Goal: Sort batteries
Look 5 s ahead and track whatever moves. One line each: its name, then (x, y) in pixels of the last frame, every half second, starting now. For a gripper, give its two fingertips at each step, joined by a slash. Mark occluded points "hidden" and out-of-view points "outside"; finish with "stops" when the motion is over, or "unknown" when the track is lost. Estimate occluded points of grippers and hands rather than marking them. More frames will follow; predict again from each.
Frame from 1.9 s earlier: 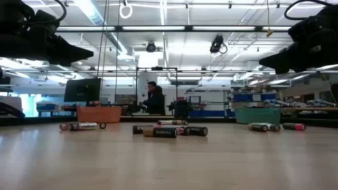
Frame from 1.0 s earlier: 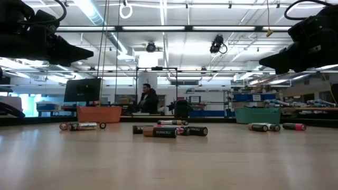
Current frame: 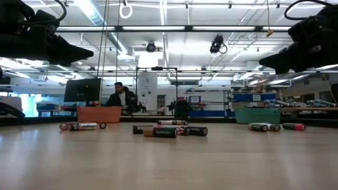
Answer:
copper and black Duracell battery: (160, 132) (160, 132) (160, 132) (160, 132) (160, 132) (160, 132) (160, 132) (160, 132) (160, 132) (168, 115) (149, 64)
robot's left gripper: (93, 55)/(93, 55) (93, 50)/(93, 50) (95, 36)/(95, 36) (112, 64)/(112, 64) (144, 71)/(143, 70) (164, 91)/(164, 91) (156, 106)/(150, 103) (158, 125)/(152, 124) (157, 135)/(154, 136) (163, 112)/(163, 112) (147, 55)/(148, 55)

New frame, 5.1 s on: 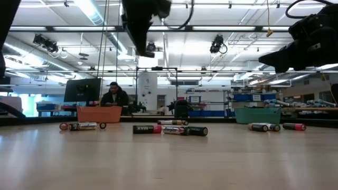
copper and black Duracell battery: (145, 54) (123, 66) (127, 76) (107, 98) hidden hidden hidden hidden hidden hidden hidden
robot's left gripper: (139, 56)/(140, 56) (119, 66)/(121, 66) (123, 78)/(124, 78) (104, 100)/(106, 100) (98, 107)/(99, 107) (100, 116)/(102, 116) (103, 115)/(107, 115) (110, 96)/(111, 97) (133, 61)/(133, 61) stops
robot's right gripper: (260, 60)/(259, 61) (260, 60)/(259, 60) (260, 60)/(259, 60) (260, 60)/(259, 60) (260, 60)/(259, 60) (260, 60)/(259, 60) (260, 60)/(259, 60) (260, 60)/(259, 60) (260, 60)/(259, 60) (258, 45)/(258, 46) (257, 73)/(257, 73)

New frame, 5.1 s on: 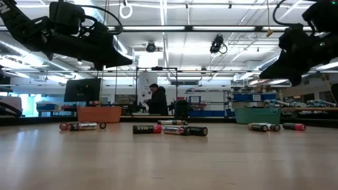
red and black battery: (294, 127) (295, 127) (295, 127) (295, 127) (297, 127) (288, 109) (264, 88) (251, 96) hidden hidden hidden
robot's left gripper: (132, 63)/(132, 62) (132, 59)/(132, 59) (132, 59)/(132, 58) (135, 62)/(135, 62) (139, 73)/(139, 73) (140, 71)/(140, 71) stops
robot's right gripper: (260, 78)/(260, 78) (284, 95)/(286, 96) (291, 115)/(298, 116) (296, 128)/(304, 128) (297, 131)/(301, 130) (300, 114)/(302, 114) (260, 86)/(263, 86) (256, 107)/(259, 107) (261, 117)/(264, 117) (260, 118)/(265, 117) (257, 101)/(258, 101)

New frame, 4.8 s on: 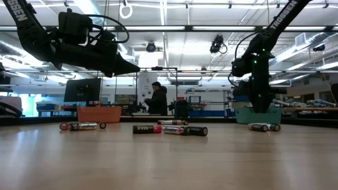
robot's left gripper: (140, 70)/(140, 70) (140, 70)/(140, 70) (140, 72)/(140, 72) (141, 73)/(141, 73) (140, 75)/(140, 75) (139, 79)/(139, 79) (140, 78)/(140, 78) (142, 73)/(142, 73) stops
robot's right gripper: (258, 115)/(262, 115) (245, 88)/(246, 88) (228, 88)/(228, 88) (197, 80)/(199, 82) (180, 80)/(186, 84) (187, 89)/(188, 89) (190, 92)/(191, 92) (191, 90)/(191, 91) (188, 84)/(188, 84) (196, 83)/(196, 83) (196, 94)/(196, 94)

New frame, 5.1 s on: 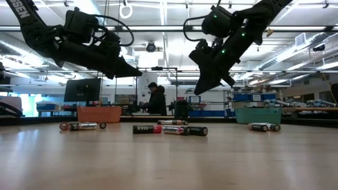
silver battery: (261, 126) (261, 126) (261, 126) (261, 126) (261, 126) (261, 126) (261, 126) (264, 126) (270, 87) (276, 39) hidden
robot's right gripper: (195, 94)/(196, 94) (196, 94)/(197, 94) (214, 108)/(214, 108) (227, 98)/(227, 98) (224, 102)/(224, 102) (267, 110)/(263, 109) (269, 125)/(263, 123) (269, 131)/(266, 130) (262, 112)/(261, 111) (328, 57)/(329, 59) outside

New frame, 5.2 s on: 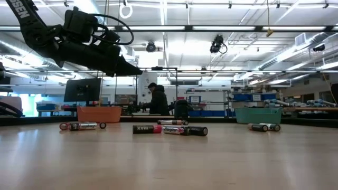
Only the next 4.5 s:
robot's left gripper: (142, 73)/(142, 73) (142, 73)/(142, 73) (142, 73)/(142, 73) (142, 73)/(142, 73) (143, 72)/(143, 72) (129, 84)/(129, 84) (103, 93)/(102, 93) (104, 113)/(93, 113) (106, 128)/(94, 129) (103, 126)/(100, 126)
robot's right gripper: outside outside outside outside (329, 80)/(329, 80) (219, 95)/(219, 95) (212, 91)/(212, 91) stops

